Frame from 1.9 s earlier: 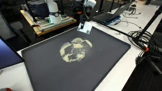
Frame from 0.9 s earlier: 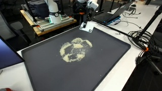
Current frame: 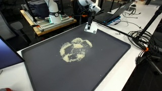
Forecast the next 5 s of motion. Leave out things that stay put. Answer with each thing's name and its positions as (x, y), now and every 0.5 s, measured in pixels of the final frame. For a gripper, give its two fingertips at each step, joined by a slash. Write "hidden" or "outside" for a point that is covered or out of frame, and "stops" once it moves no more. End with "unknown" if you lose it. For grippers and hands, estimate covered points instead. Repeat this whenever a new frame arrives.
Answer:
white plastic scraper with markers: (91, 28) (91, 29) (90, 29) (89, 28) (88, 27) (87, 26) (85, 28) (83, 29) (82, 29) (80, 30) (83, 32)
gripper: (89, 29)/(89, 30) (90, 30)/(90, 30) (89, 30)/(89, 30) (86, 29)/(86, 30) (86, 27)/(86, 27) (85, 26)/(85, 26) (82, 29)/(82, 29) (79, 29)/(80, 29) (79, 29)/(79, 29) (77, 32)/(77, 31) (77, 33)/(77, 33)

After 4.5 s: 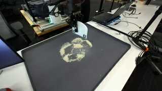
white plastic scraper with markers: (80, 30) (83, 33) (86, 36) (80, 41) (73, 45) (66, 46) (59, 48) (58, 47) (58, 47) (56, 47) (53, 46)
gripper: (77, 32)/(77, 32) (77, 33)/(77, 33) (81, 37)/(82, 36) (79, 45)/(79, 44) (68, 45)/(69, 45) (64, 45)/(64, 45) (60, 47)/(60, 46) (61, 48)/(62, 47) (60, 46)/(61, 46) (60, 46)/(60, 46) (57, 45)/(57, 45)

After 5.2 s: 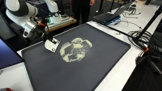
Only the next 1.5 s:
white plastic scraper with markers: (52, 45) (49, 39) (53, 31) (61, 24)
gripper: (56, 44)/(56, 44) (53, 39)/(53, 39) (56, 33)/(57, 32) (64, 26)/(64, 26)

